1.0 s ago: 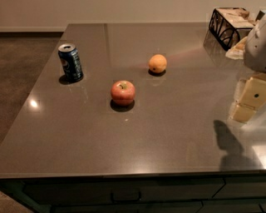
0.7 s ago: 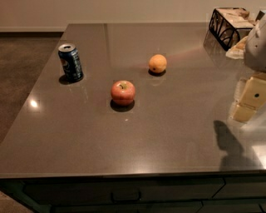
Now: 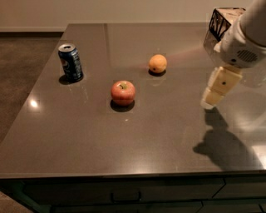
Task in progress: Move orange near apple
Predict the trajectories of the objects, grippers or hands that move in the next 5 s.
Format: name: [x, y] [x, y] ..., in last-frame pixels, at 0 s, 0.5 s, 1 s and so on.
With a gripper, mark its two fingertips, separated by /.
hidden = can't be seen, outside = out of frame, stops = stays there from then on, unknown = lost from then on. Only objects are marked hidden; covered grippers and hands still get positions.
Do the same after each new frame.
orange: [158, 64] [158, 64] [158, 64] [158, 64] [158, 64] [158, 63] [159, 62] [159, 62] [157, 64] [152, 71] [149, 78]
robot gripper: [206, 106]/[216, 49] [190, 88]/[209, 43] [176, 74]/[199, 39] [166, 70]/[191, 38] [159, 70]/[184, 40] [154, 69]/[174, 45] [154, 68]/[160, 57] [154, 68]/[160, 57] [153, 70]/[158, 59] [149, 79]/[153, 66] [146, 86]/[150, 72]

